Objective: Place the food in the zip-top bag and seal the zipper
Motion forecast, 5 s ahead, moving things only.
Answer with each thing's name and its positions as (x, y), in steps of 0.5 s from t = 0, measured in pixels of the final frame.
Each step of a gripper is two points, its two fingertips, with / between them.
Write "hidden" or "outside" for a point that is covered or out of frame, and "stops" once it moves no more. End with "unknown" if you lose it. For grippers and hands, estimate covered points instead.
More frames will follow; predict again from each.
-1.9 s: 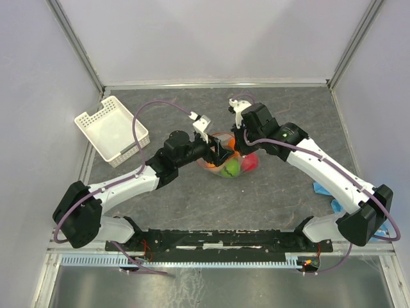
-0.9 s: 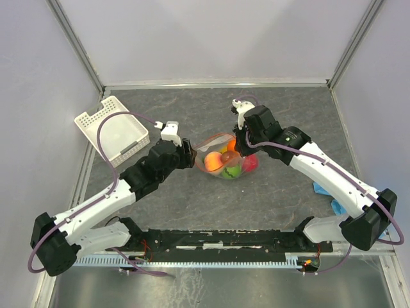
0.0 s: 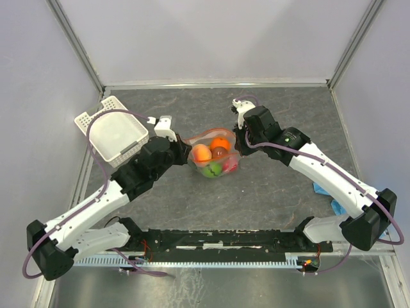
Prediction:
clear zip-top bag with orange zipper: (213, 153) (211, 154) (210, 155) (209, 155) (208, 155) (207, 154) (207, 153) (206, 152) (203, 152) stops
toy peach: (201, 154) (197, 156) (195, 157) (194, 157) (194, 156) (194, 156) (193, 156) (192, 155) (190, 155) stops
toy orange: (220, 146) (218, 149) (218, 150) (217, 150) (216, 149) (216, 149) (215, 149) (213, 148) (210, 148) (207, 148) (207, 148)
green toy watermelon: (212, 169) (210, 171) (208, 171) (207, 172) (206, 172) (206, 171) (206, 171) (205, 170) (203, 170) (199, 170) (199, 170)
red toy fruit: (229, 165) (229, 167) (229, 168) (227, 168) (226, 168) (226, 167) (225, 167) (223, 165) (221, 165) (218, 166) (218, 167)
brown toy fruit: (220, 154) (216, 156) (215, 158) (214, 157) (213, 157) (213, 157) (213, 156) (212, 156) (211, 155) (206, 156) (206, 156)
robot's left gripper: (190, 146)/(190, 146) (185, 147)/(185, 147) (184, 148)/(184, 148) (183, 147)/(183, 147) (183, 147)/(183, 147) (183, 147)/(183, 147) (183, 147)/(183, 147) (182, 146)/(182, 146) (178, 146)/(178, 146) stops
robot's right gripper: (236, 146)/(236, 146) (233, 147)/(236, 146) (240, 157)/(250, 150) (234, 173)/(241, 164) (227, 162)/(234, 153) (231, 157)/(231, 157) (227, 163)/(229, 158) (224, 157)/(226, 154) (227, 154)/(227, 154) (230, 152)/(232, 149) (221, 166)/(229, 152)

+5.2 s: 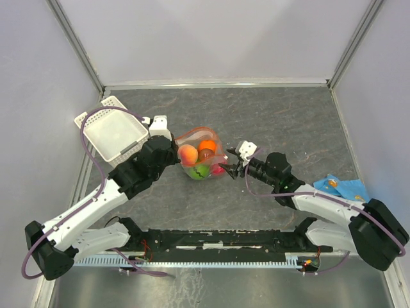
clear zip-top bag with orange zipper: (201, 153) (201, 154) (202, 157) (207, 161) (210, 166) (212, 171) (209, 172) (208, 172) (207, 173) (207, 177) (217, 174)
toy peach: (187, 155) (187, 157) (188, 161) (193, 165) (195, 167) (198, 168) (199, 171) (197, 172) (196, 174) (195, 177) (205, 174)
toy orange: (207, 148) (206, 150) (208, 154) (214, 155) (218, 157) (221, 160) (218, 163) (217, 163) (216, 164) (216, 167) (224, 163)
green toy watermelon: (199, 170) (199, 172) (202, 176) (210, 177) (212, 180) (214, 182) (216, 182) (216, 183) (215, 184) (215, 188) (224, 184)
red toy fruit: (218, 167) (218, 168) (221, 171) (228, 171) (230, 174) (234, 179) (234, 176) (234, 177) (233, 178) (233, 181) (242, 177)
brown toy fruit: (206, 156) (206, 158) (210, 161) (217, 163) (221, 166) (225, 170) (226, 171) (226, 171) (226, 171) (226, 174) (235, 170)
robot's left gripper: (177, 146)/(177, 146) (176, 146)/(176, 146) (171, 145)/(176, 145) (186, 135)/(202, 142) (219, 140)/(225, 161) (235, 152)/(233, 168) (234, 163)/(234, 165) (227, 161)/(227, 163) (219, 158)/(219, 160) stops
robot's right gripper: (219, 163)/(226, 151) (220, 154)/(221, 153) (222, 154)/(222, 154) (226, 156)/(226, 156) (229, 160)/(229, 160) (229, 163)/(229, 163) (230, 163)/(230, 163) (232, 162)/(232, 162) (233, 161)/(233, 161) (225, 163)/(227, 156) (233, 156)/(233, 156)

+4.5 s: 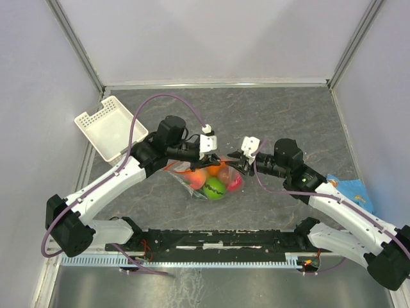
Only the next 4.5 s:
clear zip-top bag with orange zipper: (208, 178) (219, 174) (230, 170) (241, 166) (238, 156) (234, 145) (232, 146) (233, 156) stops
toy peach: (195, 178) (206, 174) (217, 170) (228, 166) (227, 157) (225, 147) (223, 149) (221, 161) stops
toy orange: (216, 167) (225, 163) (235, 159) (244, 155) (243, 145) (241, 133) (240, 134) (240, 144) stops
green toy watermelon: (215, 188) (225, 184) (236, 180) (247, 176) (243, 166) (239, 156) (238, 157) (238, 165) stops
red toy fruit: (233, 182) (243, 177) (253, 172) (262, 168) (257, 157) (251, 146) (250, 145) (254, 152) stops
brown toy fruit: (225, 175) (236, 170) (247, 165) (258, 161) (254, 154) (249, 146) (247, 149) (249, 160) stops
robot's left gripper: (220, 162)/(220, 164) (219, 159)/(219, 161) (214, 160)/(214, 161) (209, 157)/(209, 158) (206, 151)/(207, 152) (207, 132)/(208, 133) (211, 141)/(214, 143) (195, 156)/(204, 161) (153, 154)/(172, 158) (124, 159)/(142, 159)
robot's right gripper: (225, 162)/(227, 156) (234, 154)/(234, 154) (251, 147)/(251, 147) (266, 142)/(266, 142) (267, 138)/(267, 138) (253, 124)/(253, 124) (250, 144)/(250, 144) (254, 159)/(259, 155) (276, 162)/(299, 157) (296, 159)/(318, 164)

